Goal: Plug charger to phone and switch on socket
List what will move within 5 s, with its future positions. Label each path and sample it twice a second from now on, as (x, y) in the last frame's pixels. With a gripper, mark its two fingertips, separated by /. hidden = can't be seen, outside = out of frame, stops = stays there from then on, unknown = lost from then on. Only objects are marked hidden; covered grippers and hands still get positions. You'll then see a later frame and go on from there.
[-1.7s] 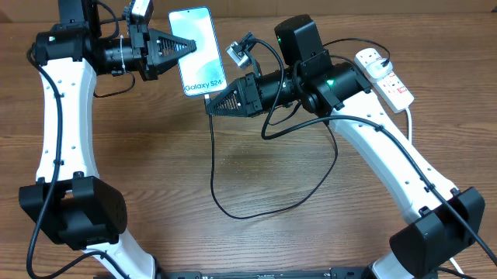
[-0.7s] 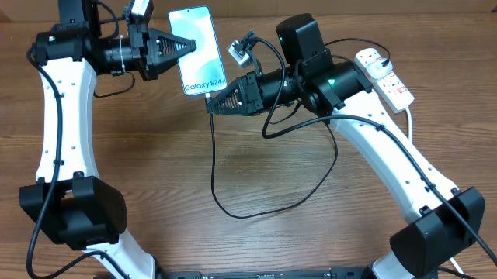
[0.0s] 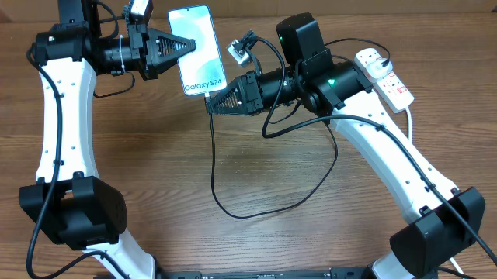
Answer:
Galaxy smartphone: (197, 50) (197, 50) (198, 50) (198, 50) (203, 53) (207, 62) (226, 83) (240, 98) (238, 100) (238, 102) (236, 104)
black charging cable: (295, 126) (295, 126) (296, 126) (296, 125) (297, 125) (297, 127) (300, 133) (302, 137) stops
robot's left gripper: (193, 46)/(193, 46) (193, 46)/(193, 46) (194, 47)/(194, 47) (196, 47)/(196, 47) (201, 52)/(201, 52) (200, 58)/(200, 58) (236, 86)/(236, 86) (236, 99)/(236, 99) (234, 97)/(234, 97) (235, 99)/(235, 99) (231, 101)/(233, 100)
robot's right gripper: (211, 108)/(211, 108) (211, 106)/(211, 106) (210, 106)/(210, 106) (213, 103)/(213, 103) (211, 100)/(226, 102) (244, 99)/(275, 106) (285, 93)/(320, 104) stops

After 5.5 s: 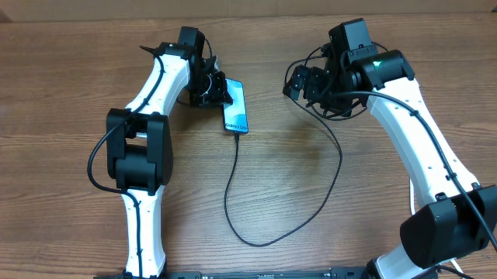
Galaxy smartphone: (235, 106) (232, 108) (229, 109) (226, 109) (223, 110) stops
robot's left gripper: (226, 103)/(230, 102) (222, 105)/(226, 104) (218, 107)/(223, 105) (214, 107)/(220, 106) (210, 108)/(217, 107) (206, 108)/(213, 107) (206, 113)/(210, 112) (197, 69)/(205, 67) (177, 49)/(218, 42) (152, 81)/(202, 79) (151, 98)/(199, 96)
robot's right gripper: (287, 92)/(322, 104) (287, 92)/(322, 104) (287, 92)/(322, 104) (287, 92)/(322, 104) (287, 92)/(322, 104) (287, 92)/(322, 104) (288, 91)/(323, 103) (299, 86)/(336, 97) (329, 84)/(367, 97) (349, 81)/(386, 98) (392, 55)/(428, 77)

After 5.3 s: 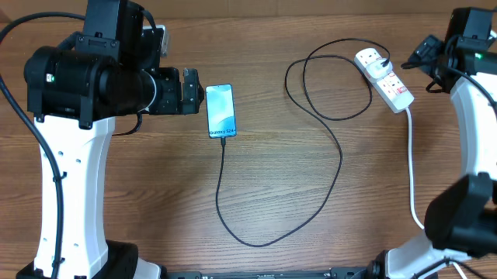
robot's right gripper: (423, 57)/(457, 81) (389, 87)/(419, 106) (412, 61)/(446, 79) (411, 59)/(444, 76) (403, 71)/(433, 88) (398, 72)/(425, 90) (396, 75)/(423, 94) (394, 75)/(420, 95) (393, 76)/(419, 96) (390, 78)/(416, 98) (411, 74)/(438, 97)

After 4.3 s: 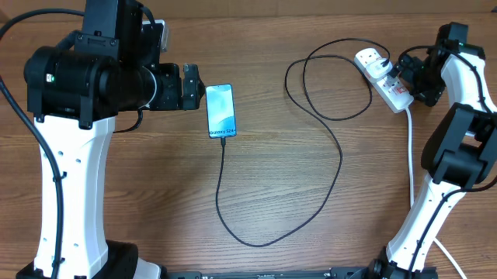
robot's right gripper: (390, 78)/(416, 97) (392, 83)/(418, 104) (442, 54)/(474, 83) (452, 80)/(490, 115) (397, 127)/(435, 156) (376, 143)/(410, 172) (374, 141)/(410, 168) (364, 143)/(398, 156) (357, 152)/(391, 155) (354, 153)/(393, 149) (352, 156)/(392, 150)

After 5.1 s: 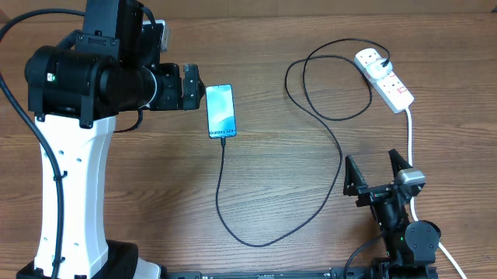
robot's left gripper: (151, 93)/(199, 90) (151, 93)/(199, 90) (151, 93)/(199, 90) (151, 93)/(199, 90) (151, 93)/(199, 90) (151, 93)/(199, 90) (151, 94)/(199, 91) (151, 94)/(199, 92) (132, 131)/(178, 126) (128, 157)/(172, 154) (135, 168)/(177, 167)

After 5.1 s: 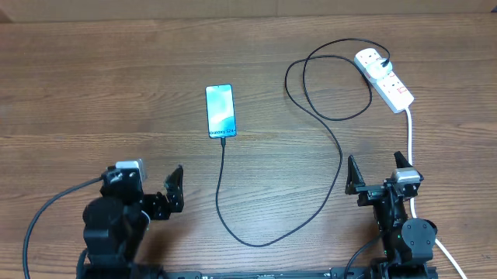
robot's left gripper: (136, 171)/(177, 170) (138, 164)/(180, 167) (134, 158)/(177, 161) (123, 155)/(167, 155) (117, 157)/(160, 153) (118, 168)/(159, 160) stops

